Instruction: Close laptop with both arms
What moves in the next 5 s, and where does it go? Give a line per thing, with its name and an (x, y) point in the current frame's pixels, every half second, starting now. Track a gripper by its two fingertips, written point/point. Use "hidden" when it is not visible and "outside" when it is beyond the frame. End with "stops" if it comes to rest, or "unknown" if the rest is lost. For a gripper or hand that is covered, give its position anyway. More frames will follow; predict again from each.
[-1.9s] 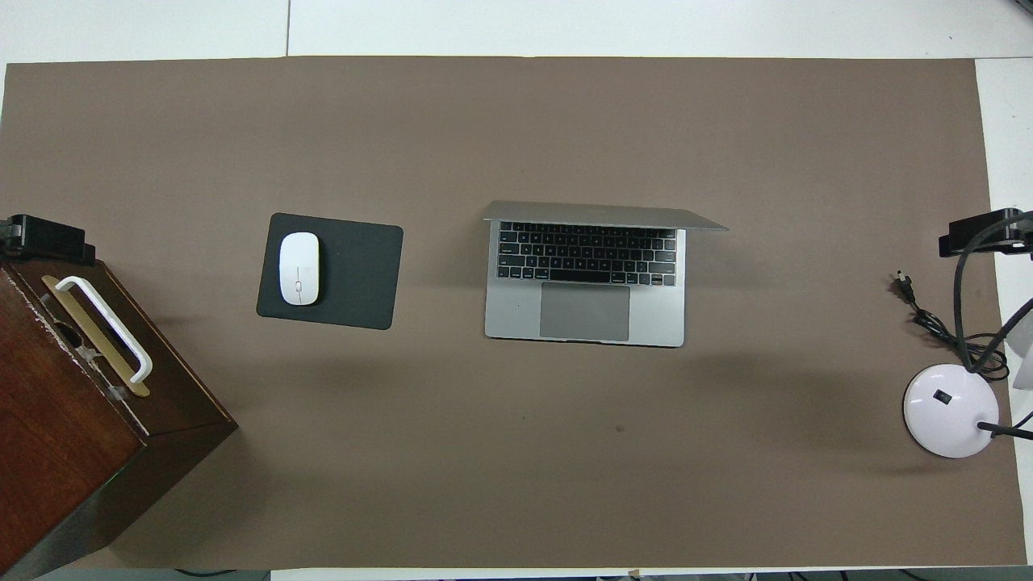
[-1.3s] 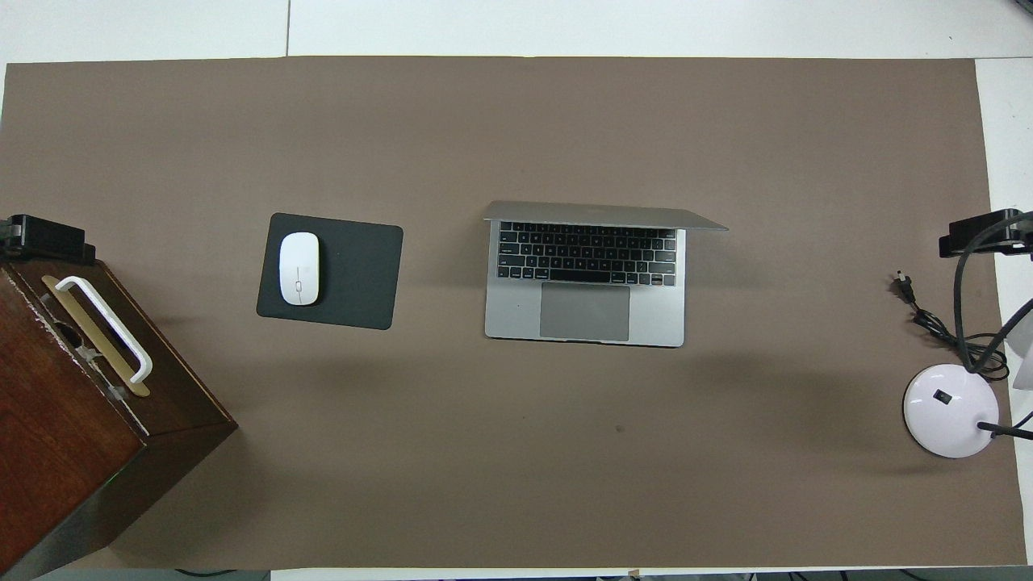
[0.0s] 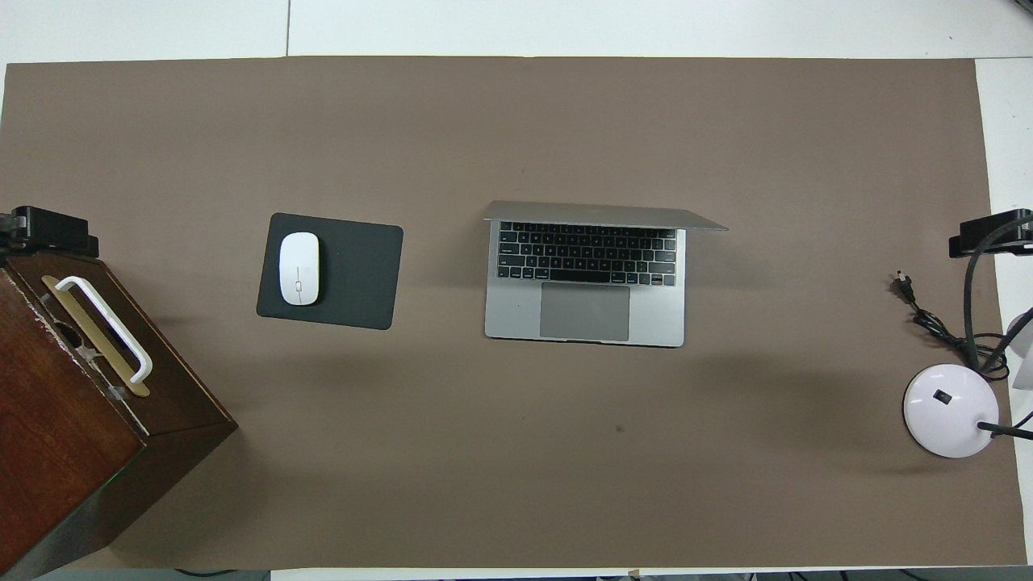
robot's left gripper: (86, 246)/outside (87, 246)/outside (87, 245)/(0, 256) (64, 250)/(47, 253) (55, 244)/(55, 244) (115, 247)/(114, 247) (230, 267)/(230, 267) (322, 301)/(321, 301) (380, 323)/(380, 323) (418, 325)/(418, 325) (446, 321)/(445, 321)
robot's right gripper: outside/(959, 246) outside/(959, 246) outside/(958, 247) outside/(957, 249) outside/(957, 249) outside/(956, 249) (1028, 250)/(960, 247) (992, 243)/(986, 243) (895, 195)/(894, 195) (713, 201)/(712, 200) (610, 243)/(609, 243)

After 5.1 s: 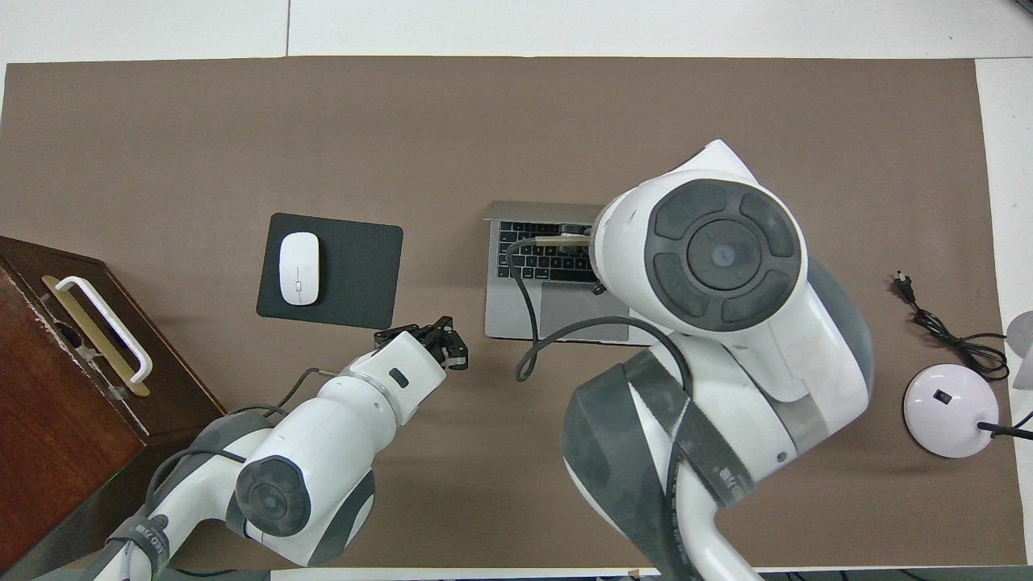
robot's left gripper: (449, 319)/(448, 319) (473, 319)/(472, 319) (487, 319)/(486, 318) (491, 316)/(490, 316) (505, 313)/(505, 313) stops
robot's right gripper: (617, 240)/(616, 239) (650, 202)/(649, 202) (649, 154)/(648, 154) (623, 152)/(622, 152) (604, 163)/(604, 163) (601, 169)/(600, 169) (598, 178)/(598, 178) (595, 206)/(594, 206) (601, 243)/(600, 243) (602, 267)/(601, 267) (601, 271)/(600, 271)

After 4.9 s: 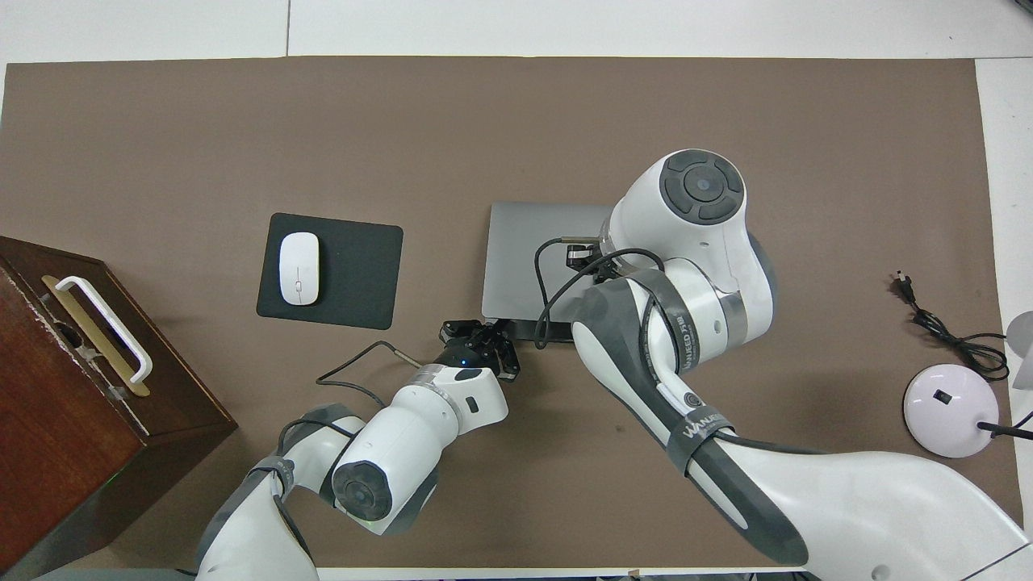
robot's left gripper: (504, 319)/(504, 319) (504, 319)/(504, 319) (504, 319)/(504, 319) (504, 319)/(504, 319) (504, 319)/(504, 319) (504, 319)/(504, 318) (504, 318)/(503, 318) (502, 320)/(502, 320) (498, 330)/(497, 330) (470, 348)/(469, 348) (425, 346)/(424, 346)
robot's right gripper: (601, 270)/(601, 270) (597, 274)/(596, 274) (596, 275)/(596, 275) (598, 274)/(597, 274) (605, 276)/(604, 276) (691, 250)/(691, 250) (894, 238)/(893, 238) outside/(1007, 268) outside/(1015, 287) outside/(1003, 290) outside/(989, 285)

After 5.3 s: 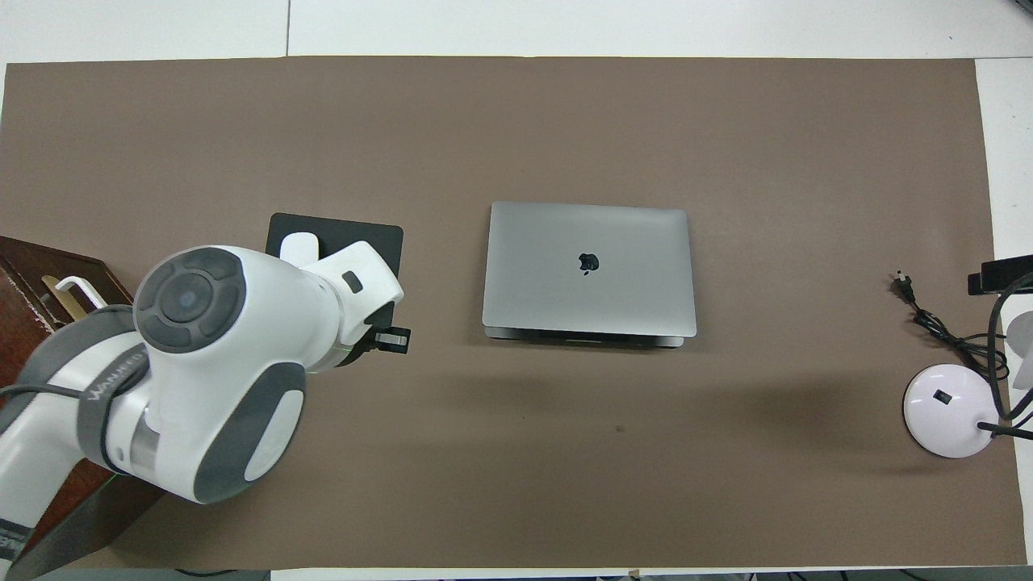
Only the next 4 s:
robot's left gripper: (379, 336)/(378, 336) (267, 299)/(266, 299) (182, 273)/(150, 275) (120, 252)/(31, 261) (81, 232)/outside (89, 261)/(3, 275) stops
robot's right gripper: outside/(978, 284) outside/(974, 283) outside/(953, 280) stops

